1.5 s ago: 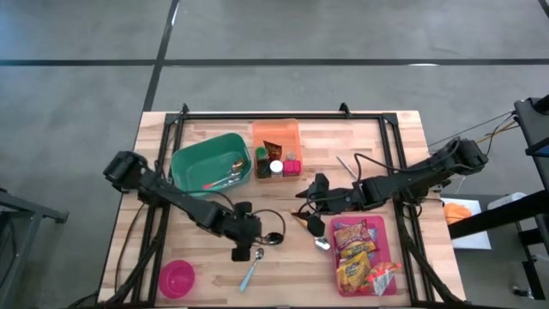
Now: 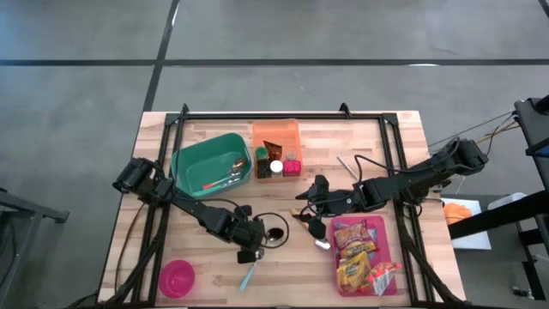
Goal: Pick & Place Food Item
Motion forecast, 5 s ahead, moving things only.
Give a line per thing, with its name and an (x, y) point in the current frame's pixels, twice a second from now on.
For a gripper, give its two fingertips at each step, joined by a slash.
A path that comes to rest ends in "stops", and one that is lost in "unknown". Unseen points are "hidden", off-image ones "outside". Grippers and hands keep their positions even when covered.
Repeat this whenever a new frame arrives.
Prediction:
black spoon: (259, 237) (245, 213) (231, 189) (217, 166) (216, 164) (217, 167) (218, 173) (219, 179) stops
robot's left gripper: (256, 235)/(256, 235) (254, 231)/(254, 231) (234, 207)/(234, 207) (214, 168)/(214, 168) (219, 159)/(219, 159) (214, 171)/(214, 171) (218, 178)/(218, 178) (216, 182)/(216, 182) (215, 183)/(215, 183) (214, 181)/(218, 185) (207, 179)/(214, 185)

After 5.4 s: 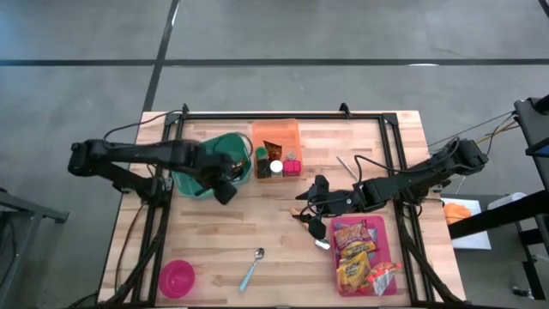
blue-handled spoon: (252, 270) (252, 270) (252, 270) (253, 271) (253, 272) (254, 274) (256, 272) (250, 255) (234, 212) (219, 168) (215, 161)
robot's left gripper: (221, 185)/(227, 191) (216, 236)/(223, 244) (237, 266)/(244, 274) (239, 273)/(248, 280) (241, 276)/(249, 283) (242, 277)/(243, 279) (244, 272)/(244, 273) (237, 249)/(237, 251) (232, 208)/(233, 210) (210, 166)/(211, 168) (209, 167)/(209, 168)

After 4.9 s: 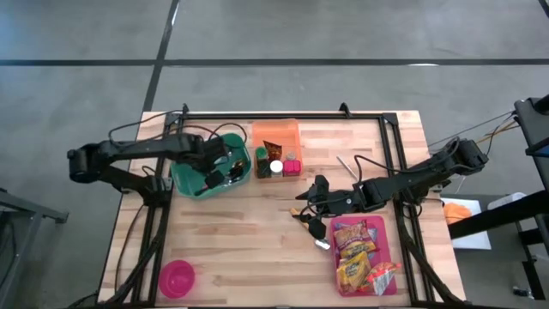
blue-handled spoon: (214, 160) (218, 165) (217, 171) stops
robot's left gripper: (210, 167)/(210, 168) (210, 171)/(210, 172) (211, 180)/(212, 181) (212, 178)/(214, 182) (207, 175)/(214, 183) (211, 170)/(219, 180) (256, 190)/(256, 204) (279, 204)/(276, 217) (294, 204)/(291, 217) (295, 199)/(293, 212) (289, 199)/(287, 212)
robot's right gripper: (293, 216)/(296, 199) (293, 216)/(296, 199) (293, 216)/(296, 199) (293, 216)/(296, 199) (293, 216)/(296, 199) (293, 216)/(296, 199) (293, 216)/(296, 199) (293, 216)/(296, 199) (293, 216)/(296, 199) (293, 216)/(296, 199) (304, 211)/(308, 195)

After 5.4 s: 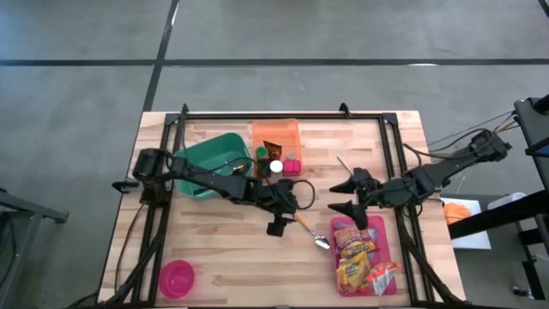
wooden-handled spoon: (311, 229) (311, 229) (311, 229) (310, 229) (309, 231) (306, 233) (303, 236) (302, 239) stops
robot's left gripper: (298, 207)/(296, 220) (304, 212)/(300, 224) (306, 211)/(301, 224) (305, 215)/(300, 227) (305, 223)/(302, 228) (300, 230)/(299, 231) (293, 221)/(293, 222) (295, 228)/(295, 229) (300, 225)/(300, 238) (303, 233)/(303, 245) (302, 233)/(302, 244)

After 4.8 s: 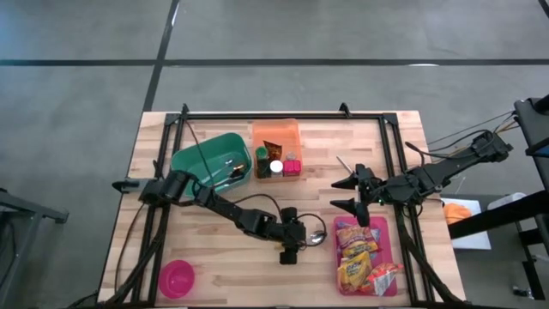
wooden-handled spoon: (299, 240) (298, 241) (296, 240) (291, 237) (290, 234) (289, 234) (289, 234) (289, 234) (290, 234) (286, 228) (286, 224)
robot's left gripper: (303, 232)/(303, 245) (300, 239)/(300, 241) (299, 238)/(299, 240) (293, 236)/(294, 236) (290, 234)/(290, 234) (285, 227)/(286, 239) (286, 228)/(287, 236) (286, 232)/(286, 234) (286, 233)/(286, 235) (284, 231)/(284, 231) (287, 227)/(287, 228)

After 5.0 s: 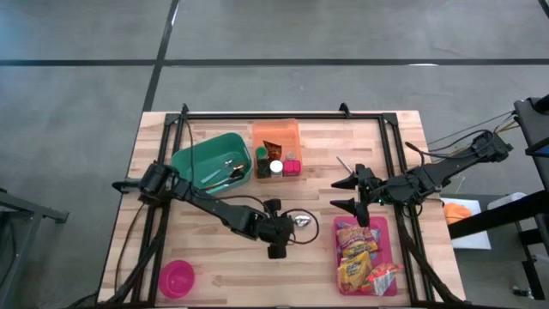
wooden-handled spoon: (286, 224) (286, 224) (286, 224) (285, 224) (280, 220) (259, 204) (238, 188) (223, 178) stops
robot's left gripper: (287, 227)/(287, 228) (292, 214)/(294, 226) (290, 216)/(292, 227) (290, 222)/(291, 223) (287, 221)/(287, 221) (279, 210)/(279, 210) (241, 176)/(241, 176) (222, 165)/(222, 165) (228, 169)/(228, 169) (227, 175)/(227, 175) (229, 175)/(230, 176)

